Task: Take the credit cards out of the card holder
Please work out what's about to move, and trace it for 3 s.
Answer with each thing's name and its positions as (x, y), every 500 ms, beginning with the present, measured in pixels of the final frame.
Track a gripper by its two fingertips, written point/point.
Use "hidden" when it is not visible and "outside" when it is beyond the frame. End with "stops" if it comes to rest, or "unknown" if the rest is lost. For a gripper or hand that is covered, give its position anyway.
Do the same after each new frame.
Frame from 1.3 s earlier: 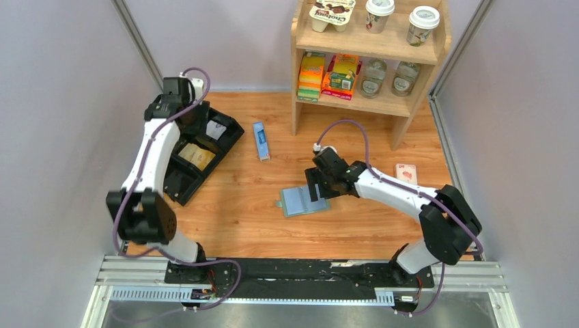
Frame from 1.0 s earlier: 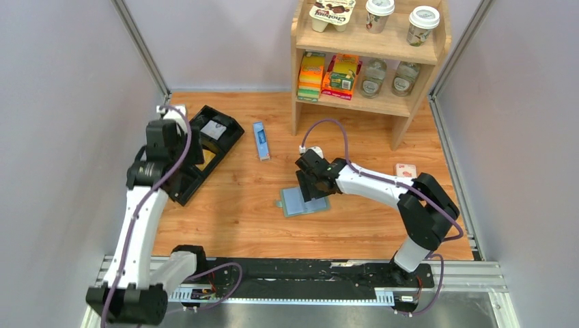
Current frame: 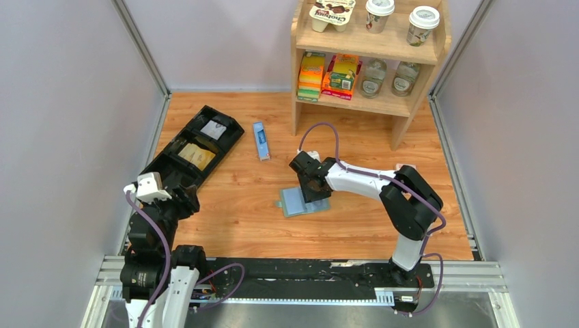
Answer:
robot's left gripper: (175, 190)/(194, 185) (176, 189)/(194, 184) (176, 189)/(195, 184) (177, 189)/(195, 184) (177, 189)/(195, 184) (166, 192)/(187, 186) (146, 208)/(167, 197)
robot's right gripper: (311, 200)/(320, 197) (311, 199)/(324, 196) (312, 199)/(318, 198) (307, 193)/(308, 193) (299, 192)/(319, 183) (371, 148)/(402, 154) (442, 169)/(474, 186)

